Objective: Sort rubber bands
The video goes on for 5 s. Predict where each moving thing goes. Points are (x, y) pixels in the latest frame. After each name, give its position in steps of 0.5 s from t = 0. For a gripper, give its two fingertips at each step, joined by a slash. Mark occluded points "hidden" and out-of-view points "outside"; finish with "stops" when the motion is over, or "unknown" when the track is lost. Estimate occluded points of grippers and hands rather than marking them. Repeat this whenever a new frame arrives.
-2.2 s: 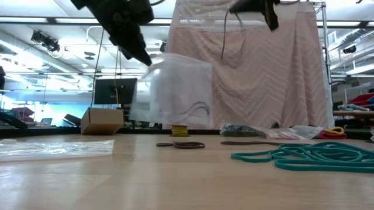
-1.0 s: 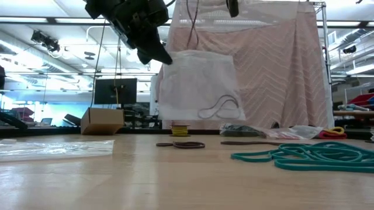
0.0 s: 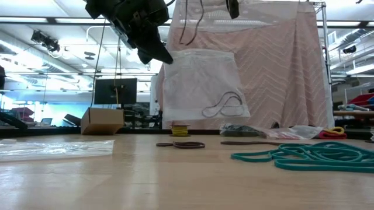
clear plastic zip bag: (203, 85) (202, 86) (202, 86) (201, 86) (200, 87) (199, 89) (191, 96) (194, 94) stops
brown rubber band: (224, 104) (223, 106) (222, 106) (222, 107) (220, 107) (218, 110) (209, 118) (212, 115) stops
brown rubber band: (192, 16) (194, 19) (196, 21) (197, 26) (198, 29) (197, 27) (196, 29) (197, 30) (197, 32) (197, 33) (200, 40)
robot's left gripper: (171, 61)/(171, 61) (171, 62)/(171, 62) (171, 62)/(171, 62) (170, 62)/(170, 62) (170, 63)/(170, 63) (168, 65)/(168, 65) (163, 70)/(163, 70) (165, 68)/(165, 68) (169, 66)/(169, 66) stops
robot's right gripper: outside outside outside (195, 5)/(195, 5) (194, 5)/(194, 5) (195, 4)/(195, 4) (195, 1)/(195, 1) (195, 3)/(195, 3) (194, 4)/(194, 4) (194, 5)/(194, 5) (200, 17)/(200, 17)

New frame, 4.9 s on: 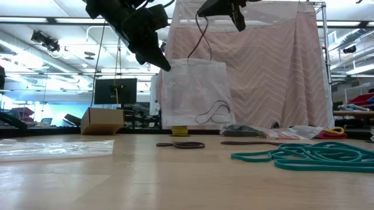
clear plastic zip bag: (197, 93) (197, 93) (204, 82) (205, 79) (207, 72) (208, 71) (208, 70) (198, 70) (158, 58) (153, 58) (162, 63)
brown rubber band: (214, 113) (214, 113) (222, 100) (222, 97) (225, 90) (226, 88) (226, 88) (214, 89) (167, 79) (162, 83) (172, 87)
brown rubber band: (200, 38) (200, 45) (203, 45) (205, 50) (209, 54) (209, 59) (213, 59) (203, 67) (163, 70) (157, 78) (166, 83)
robot's left gripper: (169, 69)/(169, 69) (169, 69)/(169, 69) (175, 59)/(175, 59) (176, 58)/(176, 58) (180, 50)/(180, 50) (179, 51)/(179, 51) (179, 51)/(179, 51) (177, 53)/(177, 53) (140, 33)/(140, 33) (129, 27)/(129, 27) (146, 39)/(146, 39)
robot's right gripper: (198, 15)/(198, 15) (201, 21)/(201, 21) (201, 25)/(201, 25) (200, 25)/(200, 25) (207, 35)/(207, 35) (207, 37)/(207, 37) (206, 33)/(206, 33) (206, 25)/(208, 33) (228, 54)/(230, 62) (267, 112)/(266, 115) (275, 147)/(274, 148)

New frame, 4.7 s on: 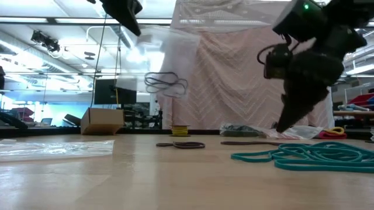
clear plastic zip bag: (158, 61) (164, 64) (170, 66) (176, 69) (189, 70) (198, 68) (205, 64) (213, 60) (216, 51) (215, 44) (189, 39)
brown rubber band: (168, 87) (175, 88) (180, 88) (187, 90) (200, 91) (210, 88) (219, 84) (228, 80) (228, 70) (228, 64) (203, 59)
brown rubber band: (162, 82) (169, 84) (174, 85) (181, 87) (194, 88) (204, 85) (212, 81) (221, 77) (222, 68) (221, 61) (195, 56)
brown rubber band: (259, 143) (254, 143) (247, 128) (226, 60) (214, 16) (217, 4) (216, 6) (215, 8) (218, 13) (216, 29) (188, 39)
robot's left gripper: (138, 34)/(138, 34) (147, 39)/(147, 39) (147, 41)/(147, 41) (151, 46)/(151, 46) (167, 48)/(167, 48) (170, 47)/(170, 47) (177, 43)/(177, 43) (183, 42)/(183, 42) (185, 39)/(185, 39) (189, 22)/(189, 22) (178, 32)/(178, 32)
robot's right gripper: (277, 127)/(276, 130) (263, 158)/(264, 158) (250, 116)/(250, 116) (225, 20)/(225, 20) outside outside outside outside outside (215, 1)/(215, 1) outside/(214, 3)

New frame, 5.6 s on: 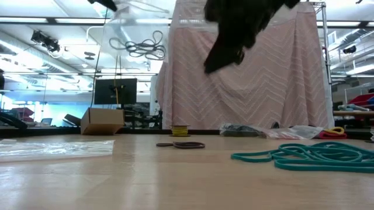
clear plastic zip bag: (137, 29) (132, 43) (145, 53) (182, 61) (211, 54) (216, 50) (212, 53) (208, 57) (206, 58) (205, 58) (208, 52)
brown rubber band: (147, 51) (142, 63) (157, 73) (196, 80) (226, 72) (231, 67) (226, 71) (222, 75) (219, 77) (218, 76) (221, 71)
brown rubber band: (142, 48) (137, 60) (152, 70) (191, 78) (220, 69) (224, 64) (220, 68) (216, 72) (213, 74) (212, 74) (216, 69)
brown rubber band: (136, 44) (132, 55) (145, 66) (184, 73) (213, 66) (217, 61) (213, 65) (209, 68) (207, 69) (206, 69) (209, 64)
brown rubber band: (181, 145) (182, 145) (202, 86) (213, 20) (208, 7) (205, 10) (204, 10) (203, 9) (204, 10) (205, 12) (207, 19)
robot's left gripper: (118, 11)/(118, 11) (111, 21)/(111, 21) (117, 29)/(117, 29) (156, 45)/(156, 45) (186, 35)/(186, 35) (187, 29)/(187, 29) (182, 36)/(182, 36) (181, 39)/(181, 39) (183, 36)/(183, 36) (181, 39)/(181, 39) (185, 34)/(185, 34)
robot's right gripper: (205, 66)/(206, 71) (194, 152)/(194, 151) (199, 84)/(199, 84) outside outside (207, 5)/(207, 5) outside outside (205, 1)/(205, 2) outside (207, 8)/(207, 8)

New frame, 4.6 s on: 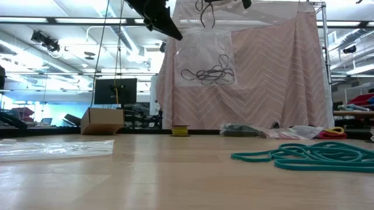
clear plastic zip bag: (205, 58) (209, 51) (210, 45) (204, 52) (199, 60) (197, 61) (202, 54) (204, 52) (203, 53) (194, 54) (194, 48)
brown rubber band: (217, 76) (222, 70) (221, 64) (215, 73) (209, 82) (208, 84) (214, 76) (215, 74) (214, 76) (205, 77) (205, 70)
brown rubber band: (212, 74) (217, 68) (217, 62) (210, 69) (204, 76) (202, 77) (208, 68) (210, 65) (209, 67) (201, 68) (200, 63)
brown rubber band: (206, 69) (210, 64) (210, 58) (203, 64) (195, 71) (193, 72) (199, 64) (201, 60) (201, 62) (192, 65) (191, 61)
brown rubber band: (205, 13) (208, 20) (216, 30) (211, 42) (206, 53) (206, 60) (211, 61) (213, 62) (212, 64) (204, 66) (203, 59)
robot's left gripper: (181, 38)/(181, 38) (185, 34)/(185, 34) (186, 28)/(186, 28) (184, 31)/(184, 31) (171, 44)/(171, 44) (177, 36)/(177, 36) (178, 29)/(178, 29) (181, 26)/(181, 26) (178, 30)/(178, 30) (169, 33)/(169, 33) (156, 26)/(156, 26)
robot's right gripper: (205, 0)/(205, 0) (207, 9)/(207, 9) (211, 18)/(211, 18) (213, 22)/(214, 23) (211, 15)/(212, 22) (186, 14)/(188, 21) (181, 21)/(182, 27) (181, 22)/(181, 23) (182, 24)/(182, 25) (183, 26)/(183, 26) (174, 6)/(174, 7)

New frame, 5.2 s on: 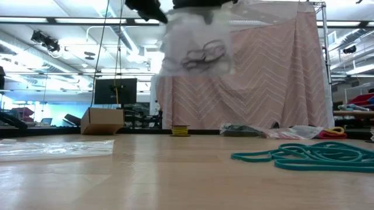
clear plastic zip bag: (196, 44) (196, 44) (196, 46) (181, 45) (195, 37) (199, 37) (199, 40) (179, 40) (154, 40) (157, 57) (168, 78)
brown rubber band: (208, 65) (205, 67) (203, 68) (190, 68) (209, 59) (214, 58) (214, 60) (190, 63) (160, 65) (164, 78) (177, 94)
brown rubber band: (203, 59) (200, 59) (200, 61) (186, 63) (200, 56) (205, 55) (206, 57) (183, 59) (155, 60) (160, 74) (174, 90)
brown rubber band: (194, 57) (191, 54) (191, 57) (176, 59) (191, 53) (196, 53) (197, 55) (175, 56) (148, 56) (153, 71) (167, 89)
brown rubber band: (206, 55) (204, 56) (203, 58) (190, 57) (203, 49) (207, 48) (208, 50) (187, 53) (160, 55) (164, 69) (177, 86)
robot's left gripper: (166, 24)/(166, 24) (174, 18)/(174, 18) (172, 20)/(172, 20) (153, 25)/(153, 25) (162, 20)/(162, 20) (168, 17)/(168, 17) (166, 19)/(166, 19) (153, 20)/(153, 20) (132, 14)/(132, 14) (121, 5)/(120, 4) (115, 1)/outside
robot's right gripper: (174, 3)/(175, 7) (177, 10)/(177, 15) (177, 13)/(177, 15) (179, 17)/(179, 17) (174, 2)/(174, 7) (175, 4)/(175, 9) (176, 8)/(176, 9) (177, 11)/(177, 12) (177, 12)/(177, 13) (178, 13)/(178, 14) (194, 46)/(194, 47)

